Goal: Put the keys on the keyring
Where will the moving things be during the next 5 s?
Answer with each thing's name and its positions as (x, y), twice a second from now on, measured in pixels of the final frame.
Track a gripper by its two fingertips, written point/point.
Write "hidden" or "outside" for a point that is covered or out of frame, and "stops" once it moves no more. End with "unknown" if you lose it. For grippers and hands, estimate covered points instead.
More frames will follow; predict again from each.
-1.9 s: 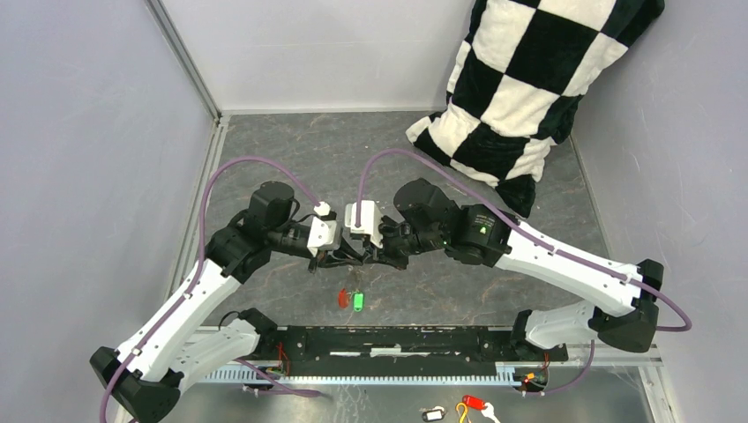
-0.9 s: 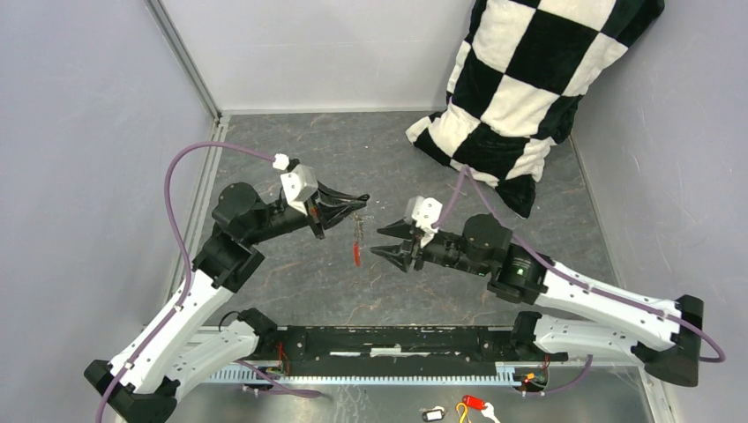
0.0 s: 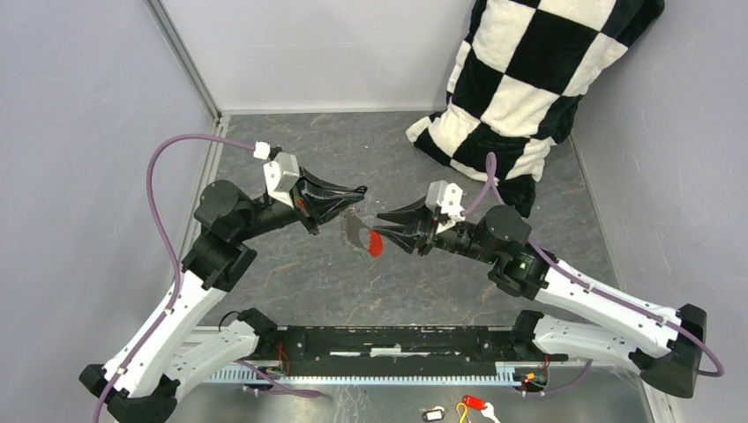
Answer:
metal keyring with red handle: (361, 234) (356, 236) (352, 236) (348, 234) (346, 233) (351, 234) (359, 236) (363, 240) (363, 247) (361, 264) (382, 286)
key with green tag: hidden (372, 255) (369, 255) (363, 256) (359, 257) hidden hidden hidden (361, 271) (348, 265) (363, 256)
key with black head: (359, 192) (359, 192) (359, 193) (359, 192) (359, 191) (358, 191) (358, 192) (363, 201) (370, 215) (369, 221) (362, 228)
robot's left gripper: (363, 193)/(363, 193) (363, 194)/(363, 194) (363, 194)/(363, 194) (363, 194)/(363, 194) (362, 193)/(362, 193) (362, 192)/(362, 192) (361, 192)/(361, 192) (364, 200)/(365, 202) (365, 212)/(366, 215) (364, 216)/(364, 221) (365, 216)/(367, 237)
robot's right gripper: (373, 226)/(376, 215) (362, 224)/(366, 209) (358, 219)/(360, 211) (363, 226)/(368, 209) (360, 237)/(364, 218) (359, 219)/(360, 217) (373, 209)/(373, 209) (376, 209)/(376, 209) (371, 216)/(371, 216) stops

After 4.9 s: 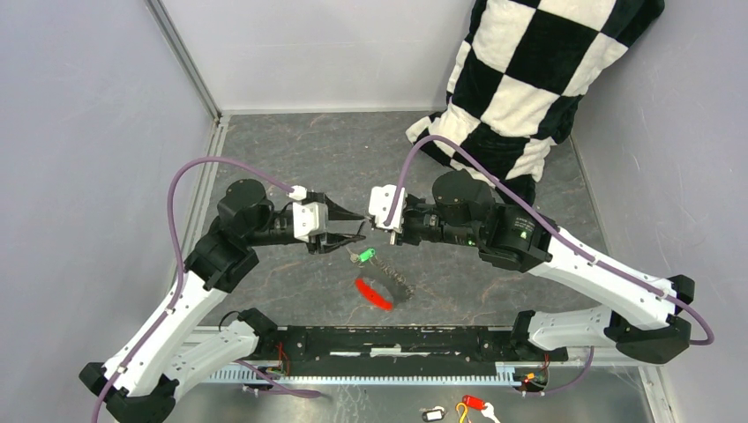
key with black head: (362, 227) (364, 236) (365, 242) hidden hidden hidden hidden hidden hidden hidden hidden
robot's left gripper: (364, 216)/(366, 233) (358, 207)/(364, 235) (357, 227)/(360, 250) (359, 228)/(362, 256) (359, 242)/(360, 269) stops
robot's right gripper: (370, 220)/(370, 220) (372, 234)/(372, 234) (374, 232)/(374, 232) (395, 235)/(395, 235) (444, 252)/(445, 251) (417, 280)/(422, 271) (417, 310)/(419, 299) (413, 304)/(415, 288) (409, 299)/(410, 285) (413, 302)/(415, 288) (413, 303)/(413, 294)

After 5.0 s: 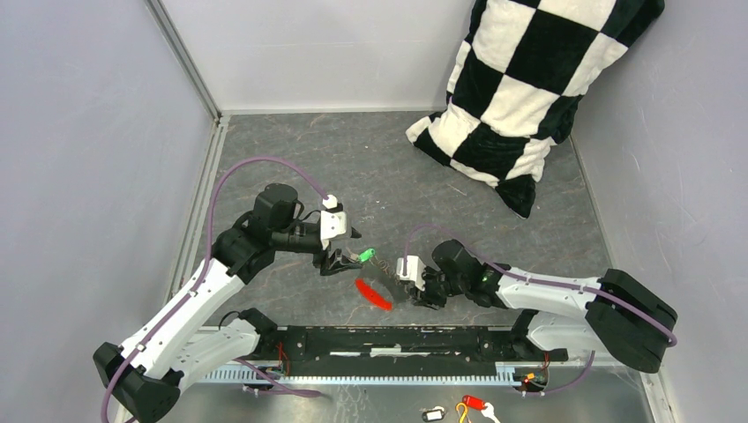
metal keyring with red handle: (382, 286) (382, 286) (377, 281) (384, 280) (374, 279) (358, 286) (363, 288) (364, 286) (362, 285) stops
key with green tag: (363, 256) (363, 256) (361, 253) (371, 272) (361, 270) hidden (374, 300) hidden hidden hidden hidden
robot's left gripper: (361, 238)/(362, 264) (361, 237)/(362, 264) (361, 236)/(362, 263) (363, 252)/(361, 274) (362, 258)/(360, 273) (362, 262)/(361, 267) (359, 260)/(358, 270) stops
robot's right gripper: (412, 303)/(413, 294) (408, 301)/(408, 294) (410, 295)/(410, 295) (372, 265)/(372, 265) (363, 266)/(363, 266) (361, 265)/(361, 265) (360, 264)/(360, 264) (359, 267)/(359, 267) (356, 266)/(356, 266) (358, 265)/(358, 265) (363, 265)/(365, 249)

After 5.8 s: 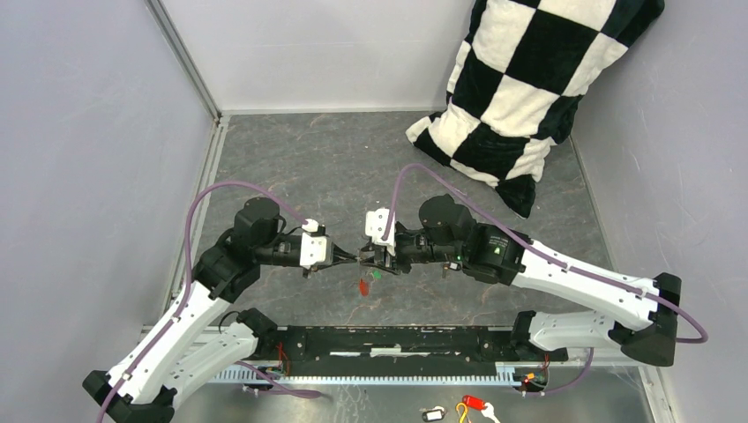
metal keyring with red handle: (363, 277) (363, 280) (363, 284) (371, 285) (374, 284) (369, 283) (359, 289) (349, 292) (353, 284) (362, 279) (365, 279)
key with green tag: (375, 275) (372, 275) (360, 294) (393, 293) hidden hidden (378, 302) (370, 306) (366, 291) (369, 280) (375, 274)
robot's left gripper: (356, 259)/(356, 259) (356, 255)/(356, 264) (359, 260)/(358, 270) (359, 262)/(359, 265) (360, 260)/(360, 265) (360, 263)/(360, 263) (354, 270)/(354, 270) (354, 274)/(354, 274) (361, 265)/(361, 265) stops
robot's right gripper: (361, 262)/(361, 251) (359, 258)/(359, 258) (361, 261)/(361, 261) (358, 260)/(358, 260) (357, 261)/(357, 261) (357, 261)/(357, 261) (374, 268)/(376, 248) (389, 247)/(407, 213) (429, 253)/(454, 239) (447, 256)/(461, 246) (439, 268)/(446, 257)

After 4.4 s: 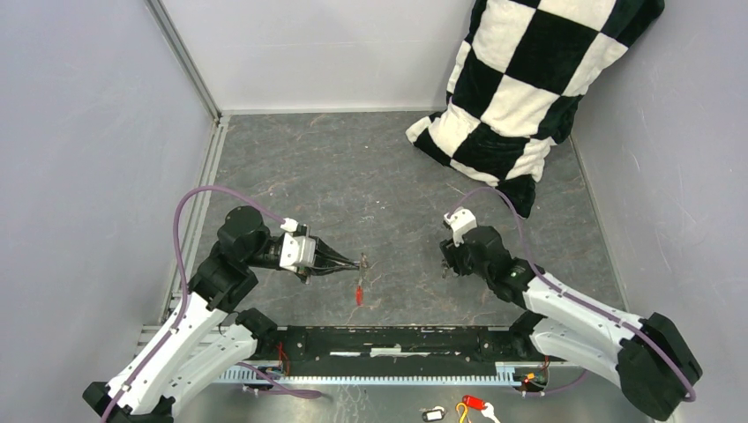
metal keyring with red handle: (361, 279) (364, 279) (366, 281) (367, 279) (367, 278) (367, 277) (367, 276) (366, 273) (366, 268) (365, 260) (364, 257)
key with black head: (445, 269) (443, 273) (442, 275) (438, 274) (434, 271) (433, 266) (432, 265) (431, 266) (428, 265) (418, 250) (402, 243)
robot's left gripper: (360, 265)/(360, 265) (362, 266)/(362, 266) (362, 267)/(362, 267) (363, 262)/(363, 262) (363, 259)/(363, 259) (363, 259)/(363, 259) (362, 258)/(362, 258) (362, 254)/(362, 254) (361, 250)/(361, 250) (360, 243)/(360, 243) (357, 233)/(357, 233)
robot's right gripper: (447, 258)/(463, 248) (440, 268)/(447, 256) (441, 265)/(444, 255) (440, 279)/(440, 268) (435, 270)/(435, 265) (433, 263)/(433, 253) (434, 261)/(433, 251) (428, 263)/(426, 253) (427, 258)/(426, 256) (418, 242)/(418, 242) (404, 238)/(404, 238)

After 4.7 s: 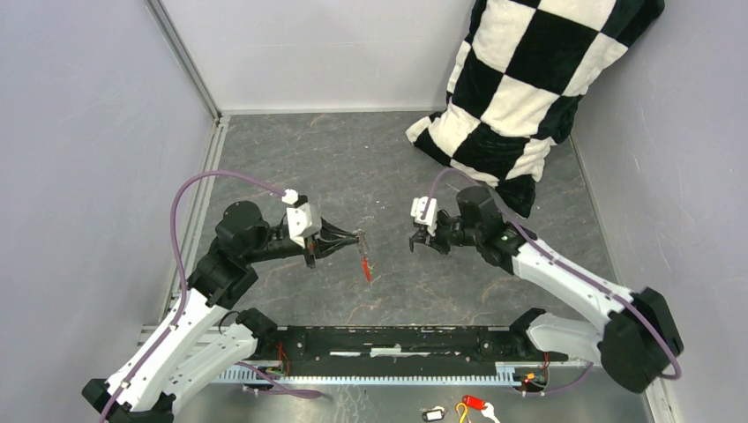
key with black head: (413, 243) (397, 244) (380, 246) (365, 254) (361, 251) (358, 247) stops
robot's right gripper: (412, 239)/(412, 239) (400, 239)/(400, 239) (377, 238)/(377, 238) (363, 248)/(363, 248) (362, 245)/(362, 245) (360, 241)/(360, 241) (359, 237)/(359, 237) (359, 235)/(359, 235) (359, 235)/(359, 235) (358, 237)/(358, 237) (352, 241)/(352, 241)

